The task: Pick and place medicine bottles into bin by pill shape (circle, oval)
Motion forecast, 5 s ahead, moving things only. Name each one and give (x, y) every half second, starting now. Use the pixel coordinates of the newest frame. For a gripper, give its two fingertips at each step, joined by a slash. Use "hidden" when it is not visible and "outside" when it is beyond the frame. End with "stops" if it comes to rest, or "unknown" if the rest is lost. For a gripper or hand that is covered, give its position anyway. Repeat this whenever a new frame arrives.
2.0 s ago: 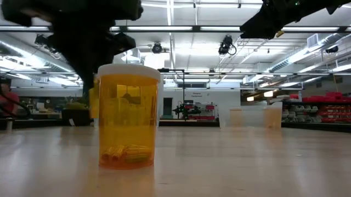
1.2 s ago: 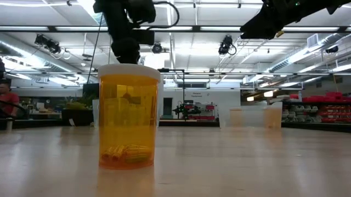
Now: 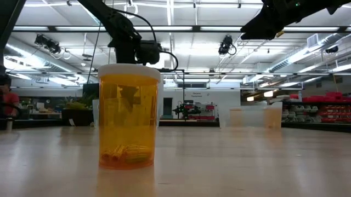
robot's left gripper: (132, 111)/(132, 112) (132, 110)/(132, 112) (142, 85)/(144, 84) (153, 70)/(153, 68) (153, 78)/(152, 75) (141, 78)/(139, 75) (128, 63)/(124, 59) (112, 51)/(106, 44) (107, 47)/(101, 40) (105, 47)/(98, 40) (95, 56)/(87, 49)
robot's right gripper: (240, 32)/(241, 39) (240, 32)/(241, 39) (240, 35)/(240, 42) (225, 39)/(224, 47) (217, 26)/(214, 36) (194, 29)/(192, 39) (168, 32)/(167, 45) outside/(146, 18) outside outside outside/(129, 6)

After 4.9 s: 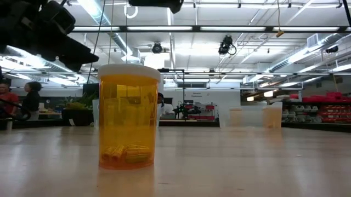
amber bottle with oval pills: (128, 116) (128, 116) (128, 116) (128, 116) (128, 116) (128, 116) (128, 116) (128, 116) (128, 116) (132, 115) (145, 91)
robot's left gripper: (97, 59)/(89, 52) (90, 51)/(81, 44) (85, 53)/(76, 46) (84, 44)/(73, 36) (84, 41)/(74, 29) stops
robot's right gripper: outside/(134, 4) outside (97, 3)/(95, 33) (96, 4)/(86, 38) (116, 10)/(88, 35) (128, 29)/(98, 48) (136, 59)/(105, 69) (144, 71)/(114, 80) (146, 77)/(121, 84) (141, 80)/(121, 85) (154, 65)/(143, 68)

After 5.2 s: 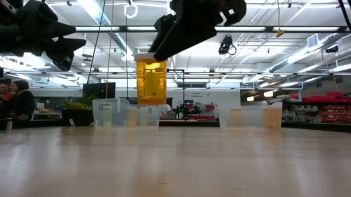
amber bottle with oval pills: (151, 79) (167, 95) (190, 104) (207, 95) (224, 91) (240, 88) (253, 87) (252, 97) (251, 107) (250, 116) (250, 117)
robot's right gripper: (158, 59)/(148, 63) (169, 80)/(162, 78) (189, 97)/(185, 92) (204, 82)/(202, 78) (215, 58)/(218, 55) (235, 60)/(239, 56) (249, 84)/(254, 81) (244, 98)/(250, 97) (246, 109)/(253, 109) (246, 109)/(254, 110) (240, 104)/(249, 104)

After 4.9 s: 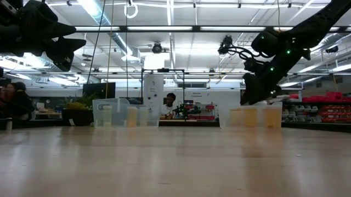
robot's right gripper: (241, 104)/(249, 105) (238, 81)/(244, 84) (254, 55)/(250, 63) (269, 51)/(262, 62) (271, 48)/(264, 62) stops

